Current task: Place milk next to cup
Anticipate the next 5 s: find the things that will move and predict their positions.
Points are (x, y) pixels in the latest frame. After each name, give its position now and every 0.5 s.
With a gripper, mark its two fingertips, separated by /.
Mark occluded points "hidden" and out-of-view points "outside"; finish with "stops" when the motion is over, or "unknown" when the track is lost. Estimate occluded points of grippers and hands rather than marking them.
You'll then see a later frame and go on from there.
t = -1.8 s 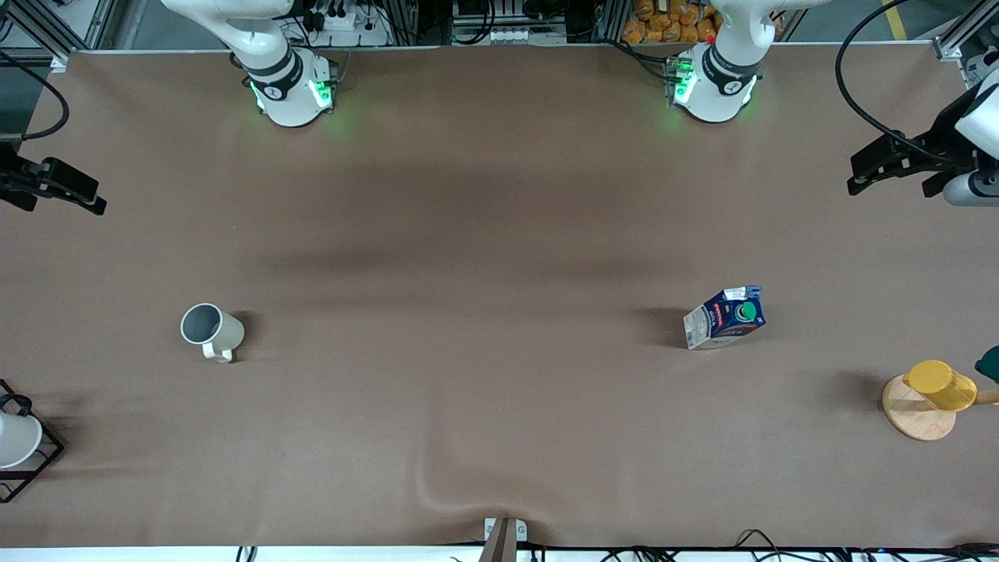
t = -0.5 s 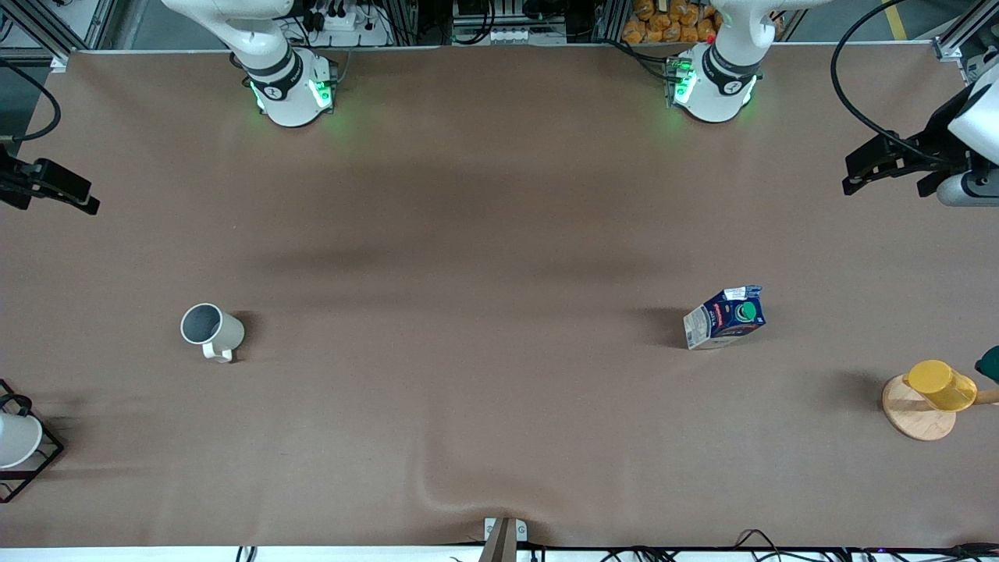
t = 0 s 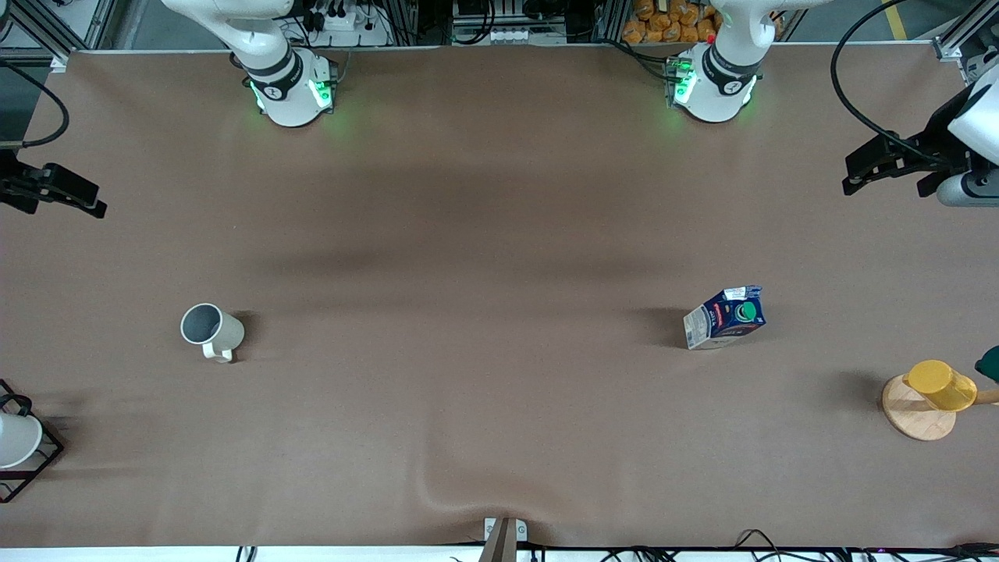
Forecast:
robot's right gripper: (38, 208)/(101, 212) (38, 208)/(101, 212) (38, 208)/(101, 212) (38, 208)/(101, 212) (40, 208)/(103, 212) (59, 216)/(128, 217) (101, 240)/(164, 239) (149, 308)/(205, 305) (181, 334)/(229, 330) (159, 344)/(205, 332) (166, 340)/(204, 321)

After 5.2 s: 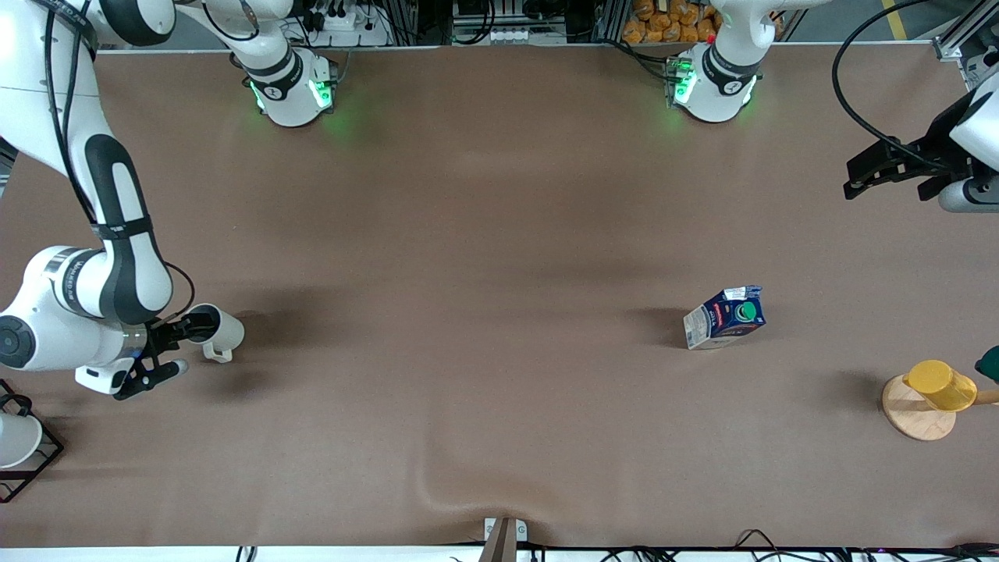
grey mug: (212, 331) (217, 329) (236, 331) (293, 341) (364, 343) (453, 325) (505, 312) (516, 311) stops
robot's left gripper: (849, 194)/(917, 194) (849, 194)/(918, 195) (849, 195)/(917, 195) (848, 194)/(916, 195) (851, 196)/(919, 196) (851, 196)/(920, 197) (837, 242)/(900, 242) (808, 285)/(866, 284) (765, 309)/(816, 305) (733, 315)/(780, 310) (727, 311)/(773, 306)
robot's right gripper: (175, 343)/(211, 325) (192, 340)/(207, 332) (210, 336)/(211, 335) (255, 344)/(256, 343) (352, 357)/(353, 356) (434, 332)/(436, 331) (491, 308)/(492, 308) (496, 308)/(498, 308) (485, 312)/(508, 311) (461, 317)/(506, 318) (368, 352)/(417, 346)

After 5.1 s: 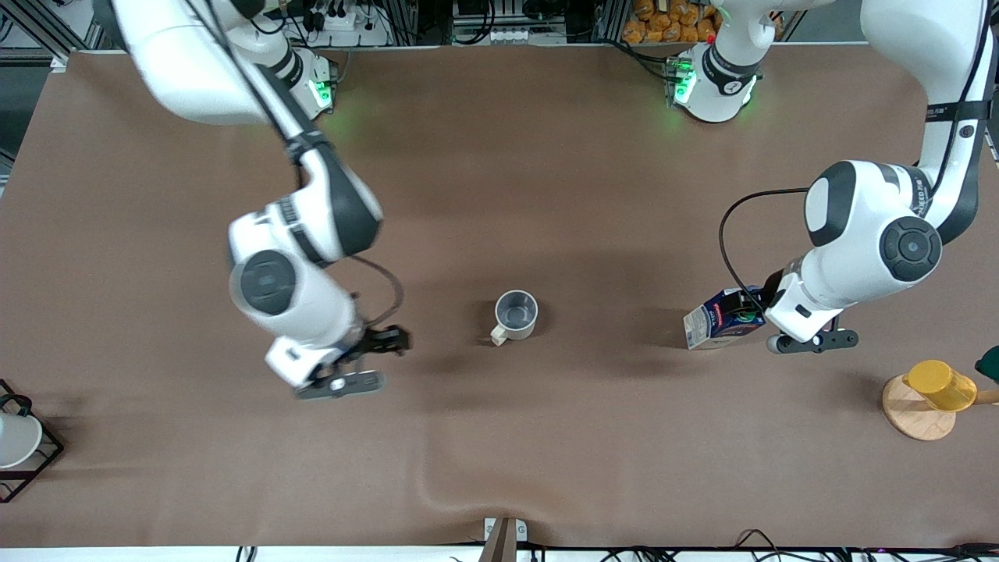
blue and white milk carton: (724, 317) (724, 317) (714, 318) (692, 314) (612, 263) (568, 225) (549, 219) (529, 236) (523, 258) stops
robot's left gripper: (726, 311)/(772, 306) (719, 311)/(761, 308) (734, 317)/(755, 315) (696, 305)/(718, 302) (612, 243)/(636, 242) (564, 205)/(589, 203) (542, 201)/(566, 200) (520, 223)/(542, 222) (516, 246)/(538, 245) stops
robot's right gripper: (351, 357)/(400, 350) (230, 347)/(281, 337) (153, 308)/(212, 297) (98, 258)/(159, 250) (80, 227)/(143, 219) (65, 221)/(124, 215) (54, 211)/(115, 205) (56, 211)/(117, 206) (61, 214)/(118, 211) (57, 212)/(114, 209) (54, 207)/(113, 204)

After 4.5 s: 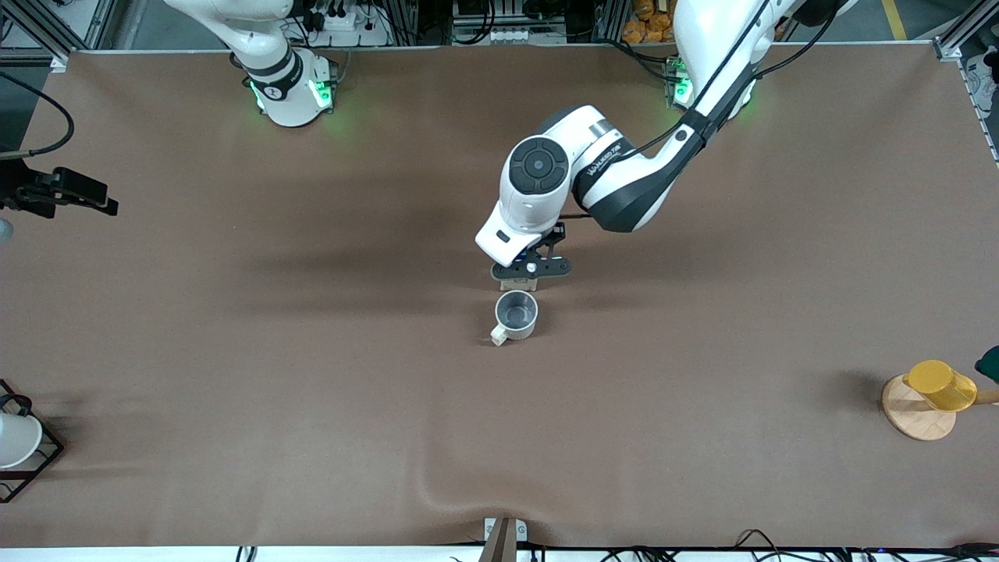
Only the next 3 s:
robot's left gripper: (510, 247)/(531, 246) (511, 252)/(536, 250) (502, 259)/(548, 254) (536, 268)/(588, 258) (676, 285)/(734, 273) (738, 266)/(799, 252) (806, 233)/(869, 228)

